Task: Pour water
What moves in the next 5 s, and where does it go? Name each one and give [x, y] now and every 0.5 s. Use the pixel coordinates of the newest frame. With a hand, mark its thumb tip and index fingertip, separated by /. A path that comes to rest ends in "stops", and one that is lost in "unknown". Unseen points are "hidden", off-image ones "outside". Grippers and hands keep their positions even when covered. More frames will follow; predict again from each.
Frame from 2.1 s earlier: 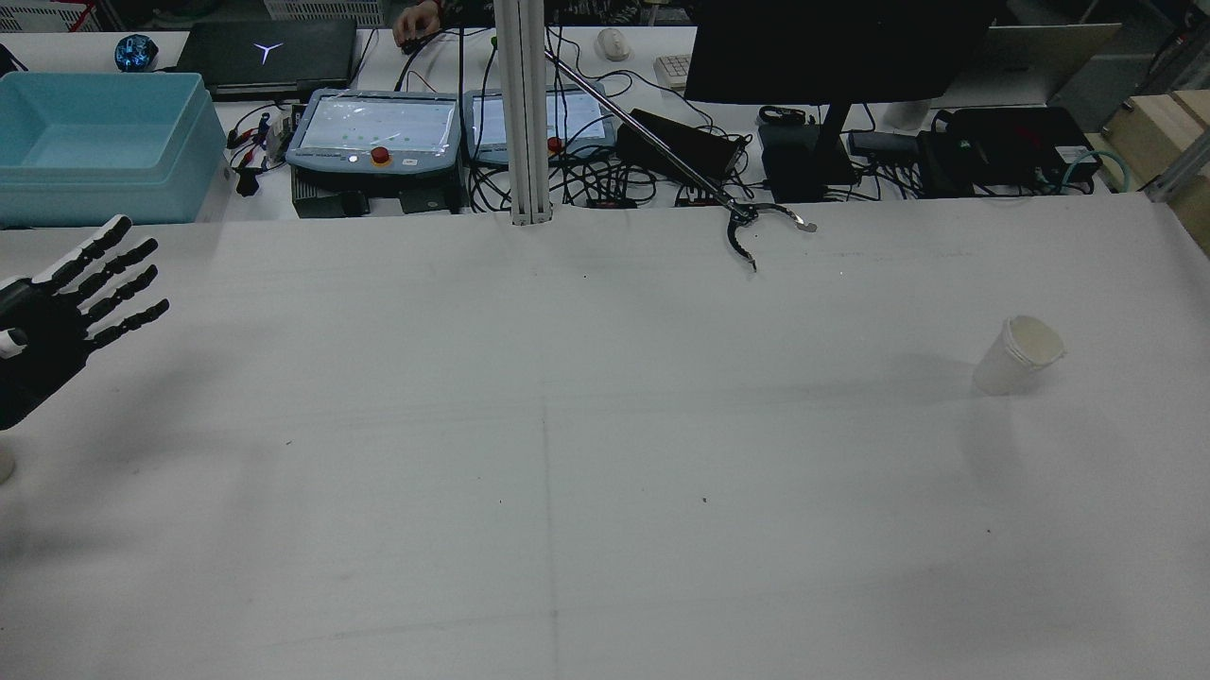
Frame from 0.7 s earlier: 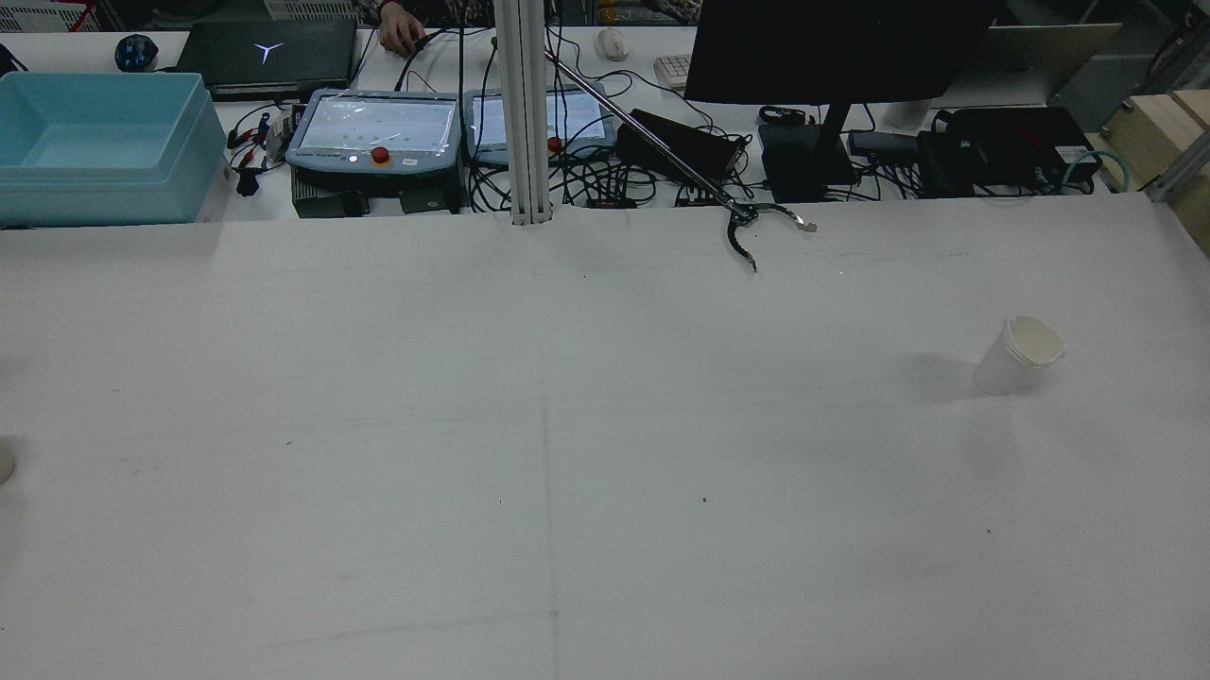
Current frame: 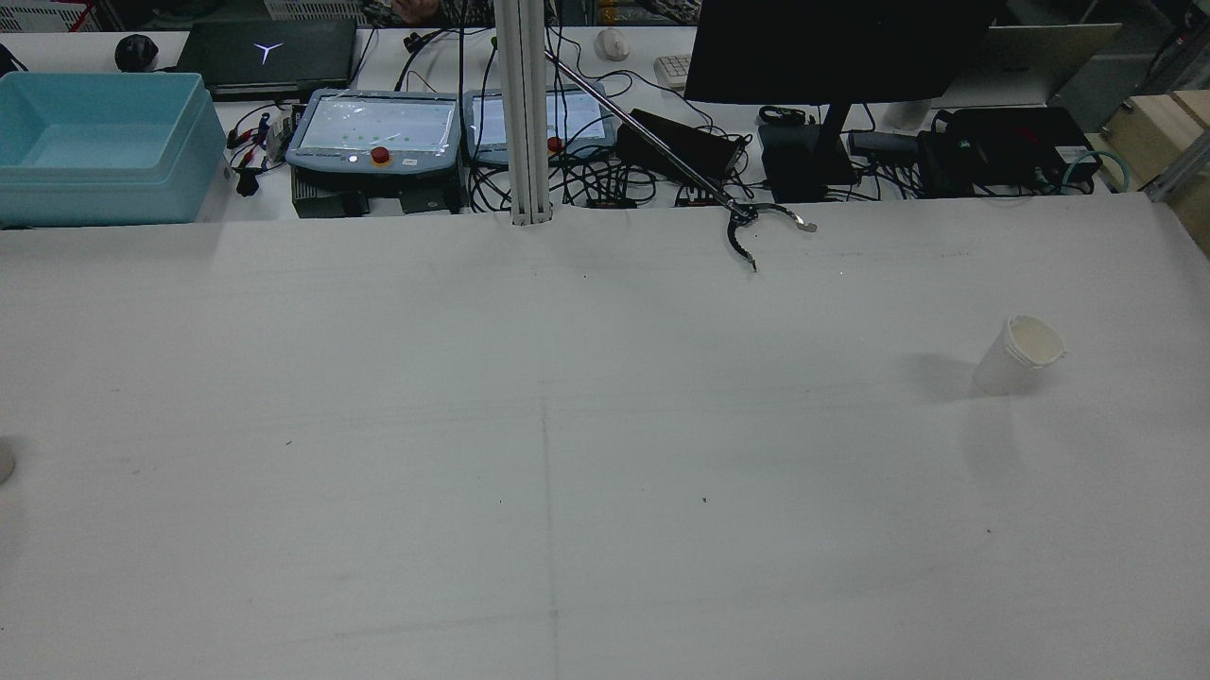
tall beige cup: [2, 459] [2, 459] [2, 459] [2, 459] [2, 459] [3, 455] [4, 449] [6, 448] [8, 441] [17, 421] [23, 402]
metal reacher pole with black claw: [665, 149] [665, 149] [665, 149] [654, 139] [635, 123] [628, 117] [626, 112] [626, 100] [640, 91] stops
left robot hand: outside outside outside outside outside outside [0, 488]/[22, 348] [0, 491]/[35, 354] [19, 479]/[47, 362] [31, 453]/[59, 343] [39, 429]/[66, 323]
human hand: [427, 13]/[410, 23] outside [671, 19]/[690, 25] outside outside outside outside outside outside outside outside

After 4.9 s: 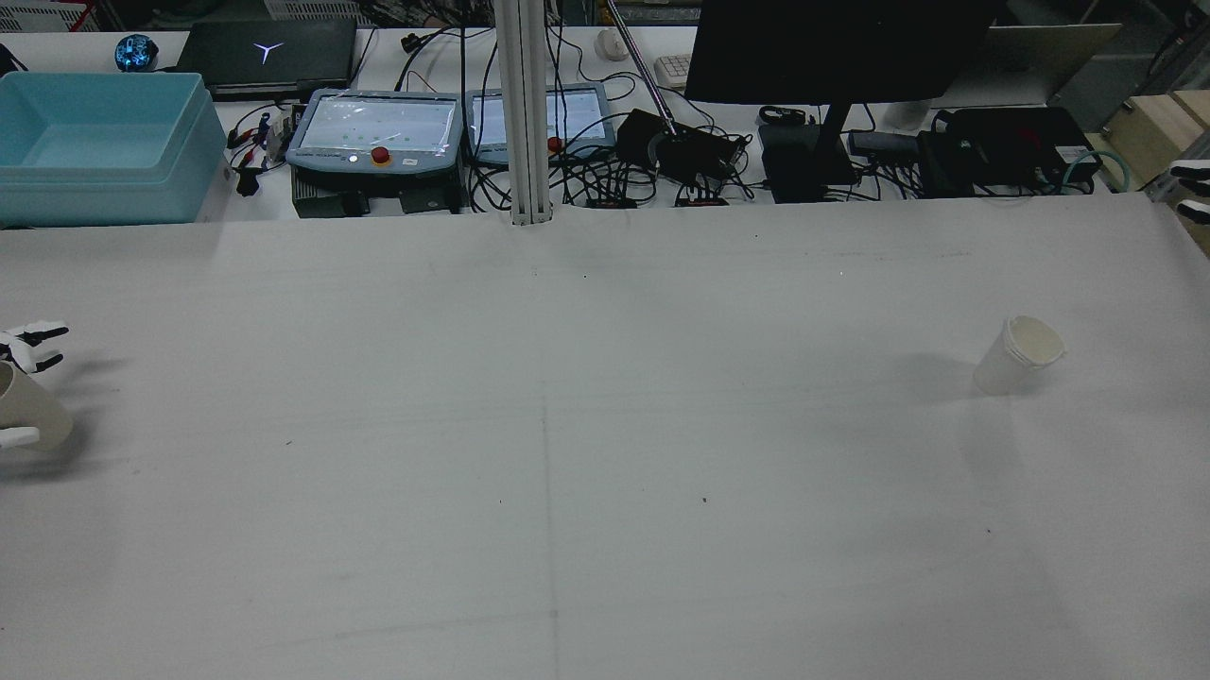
tall beige cup: [25, 406] [20, 391] [10, 384] [2, 393] hidden hidden [0, 410] [114, 350] [334, 367] [442, 370] [466, 358]
white paper cup: [1019, 355] [1019, 355] [1019, 355] [1019, 355] [1015, 354] [995, 345] [974, 307] [1055, 125] hidden [684, 30] [570, 166]
metal reacher pole with black claw: [647, 79] [635, 89] [633, 98] stops
left robot hand: [40, 434]/[68, 329] [35, 417]/[62, 309] [20, 414]/[42, 305] [0, 416]/[19, 310] outside outside outside [161, 372]/[187, 270] [365, 400]/[389, 310] [472, 403]/[494, 320] [499, 390]/[517, 307]
right robot hand: [1208, 255]/[1170, 166] [1150, 333]/[1127, 250] [1124, 374]/[1099, 286] [1080, 385]/[1065, 297] [1020, 381]/[1009, 297] [964, 369]/[957, 311] [950, 341]/[939, 286] [1014, 179]/[1000, 129] outside [679, 93]/[635, 19] [572, 237]/[533, 136]

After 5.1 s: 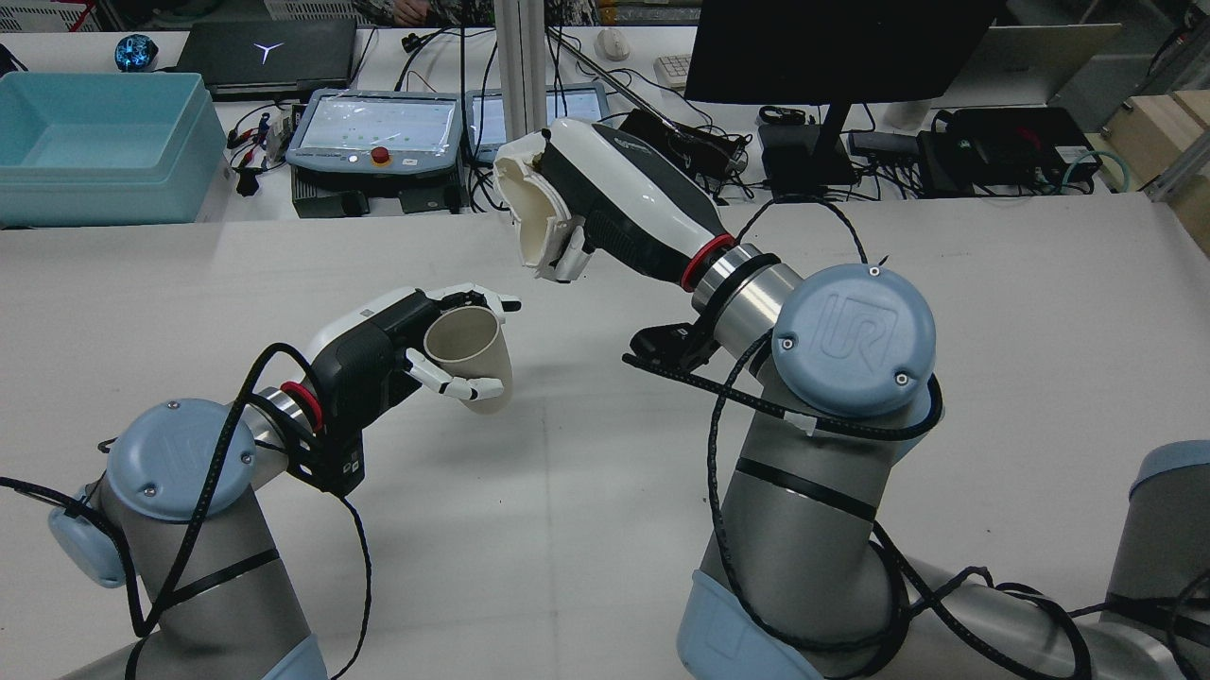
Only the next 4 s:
tall beige cup: [469, 355] [485, 344] [489, 316] [393, 311] [260, 312] [100, 321] hidden hidden hidden
white paper cup: [541, 200] [533, 234] [536, 233] [772, 125] [1027, 33] [1173, 90] [1181, 192] [1166, 234] [1153, 268]
left robot hand: [503, 387]/[520, 304] [519, 376]/[523, 290] [525, 342]/[519, 251] [424, 332]/[434, 243] [286, 331]/[314, 241] [125, 340]/[161, 246] outside outside outside
right robot hand: [544, 274]/[507, 166] [530, 298]/[494, 198] [540, 294]/[496, 194] [750, 181]/[717, 109] [987, 78]/[960, 38] [1158, 111]/[1116, 96] [1163, 218]/[1131, 196] [1139, 247]/[1113, 219] [1119, 270]/[1098, 238]

